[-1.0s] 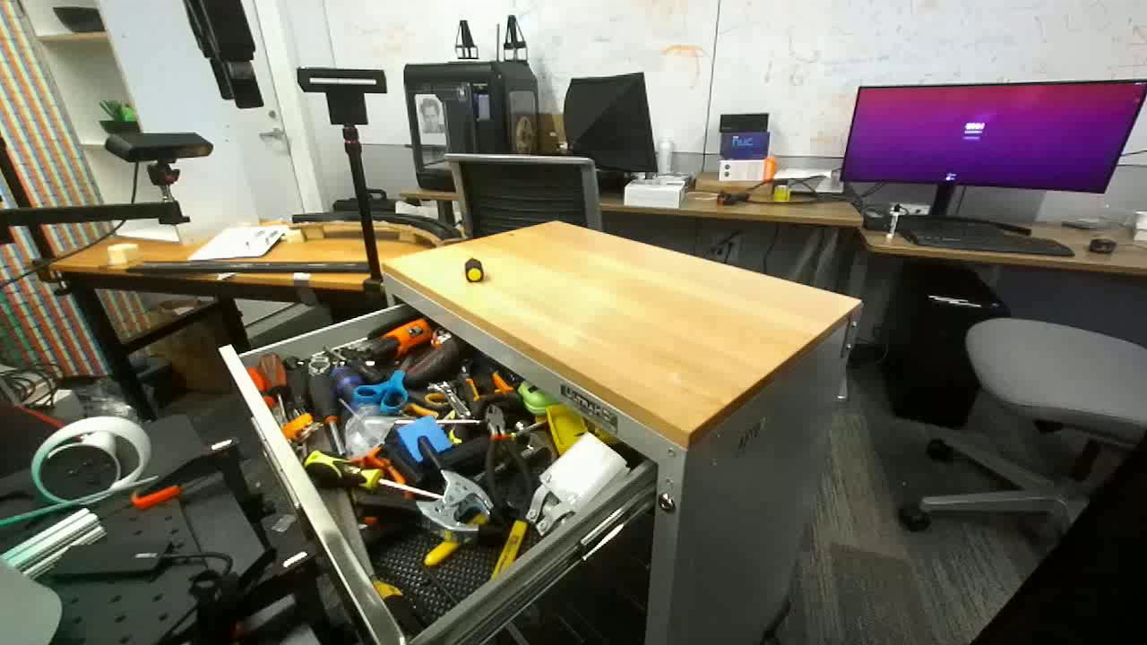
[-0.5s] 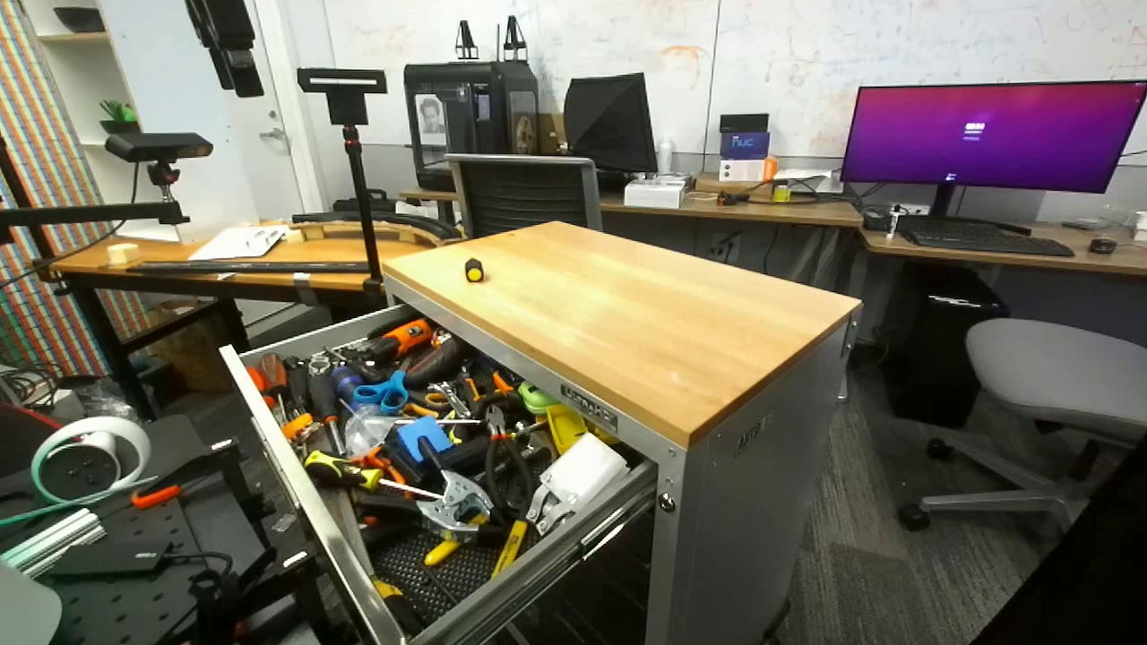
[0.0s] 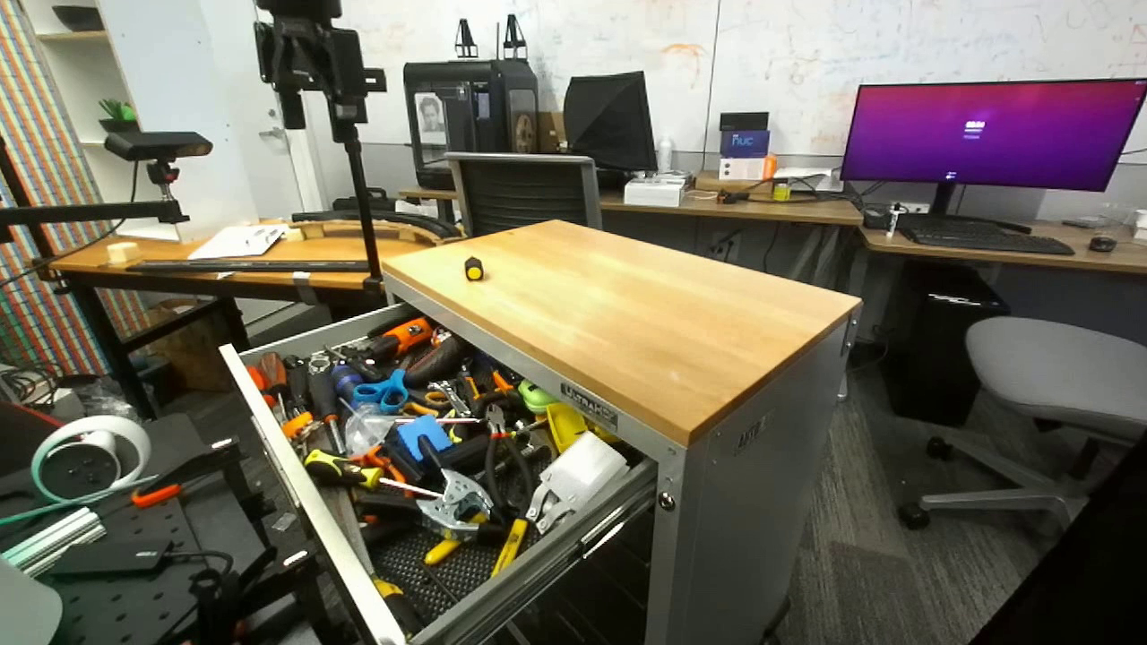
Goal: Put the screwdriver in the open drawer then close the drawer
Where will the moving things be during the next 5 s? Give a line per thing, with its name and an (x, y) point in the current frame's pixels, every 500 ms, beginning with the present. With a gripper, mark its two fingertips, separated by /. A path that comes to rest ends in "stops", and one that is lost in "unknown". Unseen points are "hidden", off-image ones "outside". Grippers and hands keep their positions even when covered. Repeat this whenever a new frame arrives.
black and yellow screwdriver: (473, 271) (473, 271) (473, 271) (473, 271) (473, 271) (459, 266) (396, 287) (379, 330) (382, 353) stops
gripper: (345, 143)/(300, 132) (421, 199)/(366, 187) (478, 234)/(431, 233) (500, 252)/(456, 255) (496, 274)/(464, 275) (473, 273)/(448, 272) (410, 295)/(384, 290) (390, 341)/(365, 337) (402, 347)/(360, 342) (319, 371)/(272, 355) (244, 411)/(210, 390)

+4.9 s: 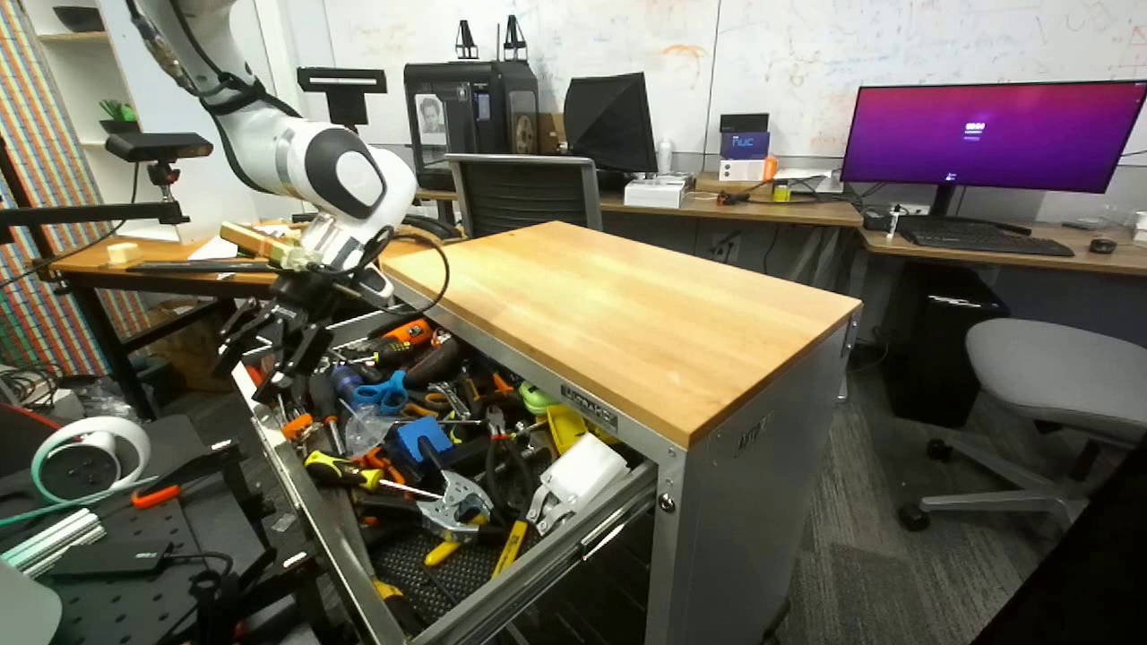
black and yellow screwdriver: (382, 353) (382, 353) (382, 353) (399, 348) (415, 343) hidden hidden hidden hidden hidden hidden
metal tool drawer: (430, 451) (430, 451) (430, 451) (448, 444) (465, 436) (511, 416) (552, 395) (572, 385) (582, 379) stops
gripper: (262, 402)/(220, 380) (242, 424)/(226, 414) (244, 426)/(242, 425) (252, 432)/(250, 430) (291, 418)/(288, 417) (369, 386)/(366, 386) (426, 356)/(423, 357) (440, 357)/(437, 357) (454, 352)/(451, 353) (443, 330)/(429, 333) (396, 224)/(360, 225)

